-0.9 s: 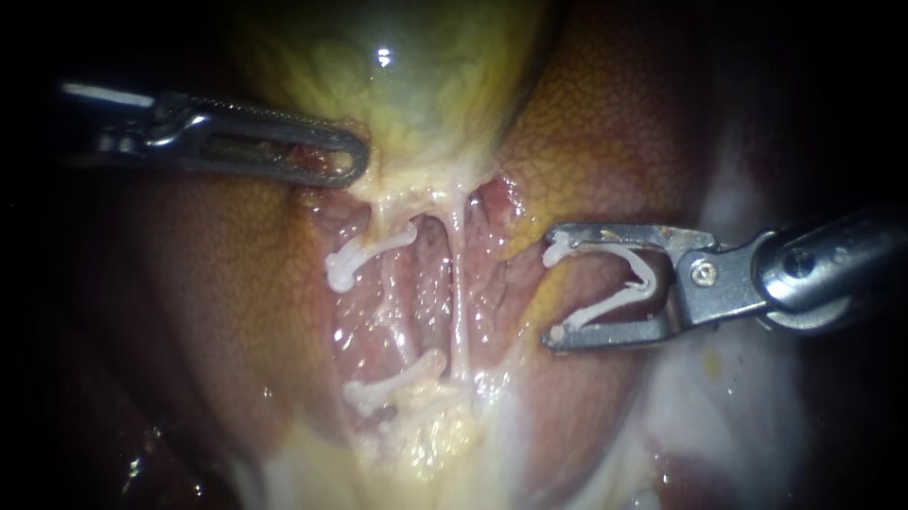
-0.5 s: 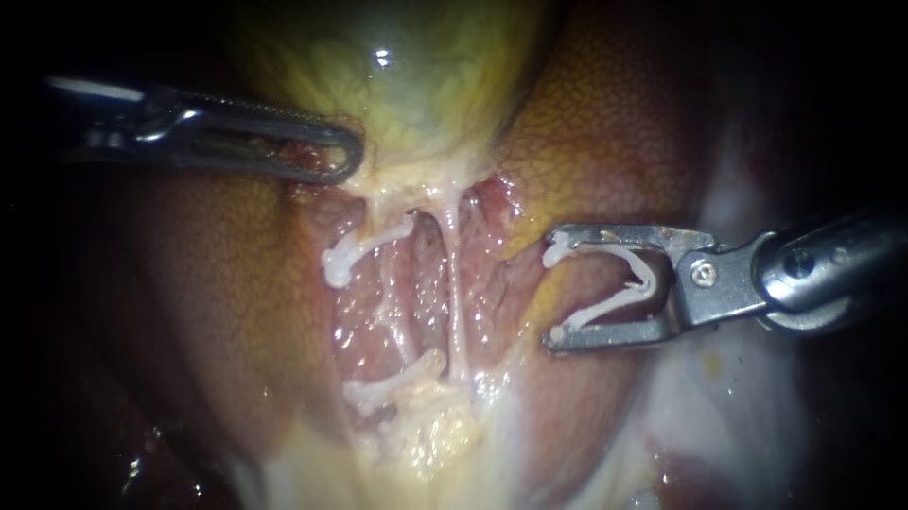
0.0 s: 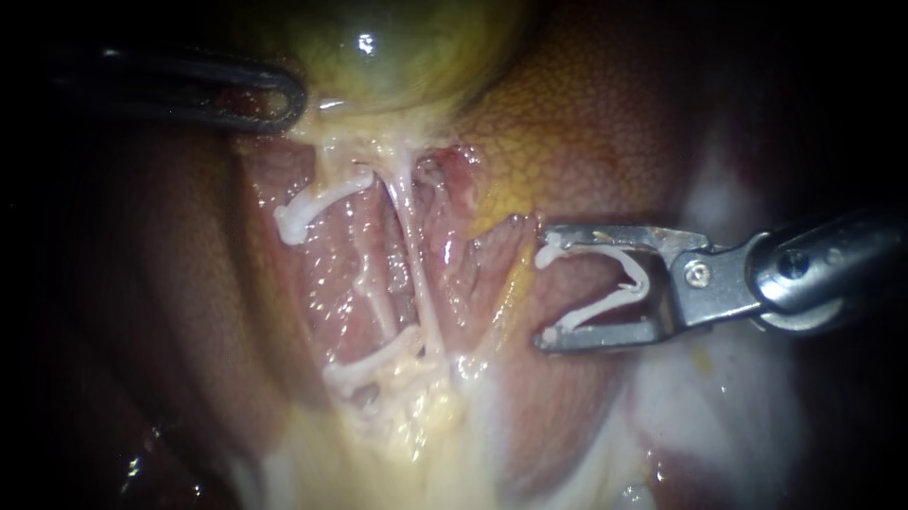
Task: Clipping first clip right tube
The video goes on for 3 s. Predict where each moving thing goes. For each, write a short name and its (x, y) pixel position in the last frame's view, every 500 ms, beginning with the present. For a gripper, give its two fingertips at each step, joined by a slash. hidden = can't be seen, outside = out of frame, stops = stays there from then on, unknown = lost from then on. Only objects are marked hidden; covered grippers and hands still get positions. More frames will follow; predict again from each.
white surgical clip: (594, 289) (541, 286) (498, 299) (462, 313) (445, 329) (439, 344) (434, 360)
left gripper: (305, 92)/(301, 106) (312, 101)/(308, 115) (313, 103)/(309, 117) stops
right gripper: (542, 237)/(538, 343) (491, 241)/(484, 339) (454, 259)/(443, 347) (419, 281)/(412, 362) (397, 307)/(399, 381) (386, 335)/(389, 390) (375, 363)/(379, 399)

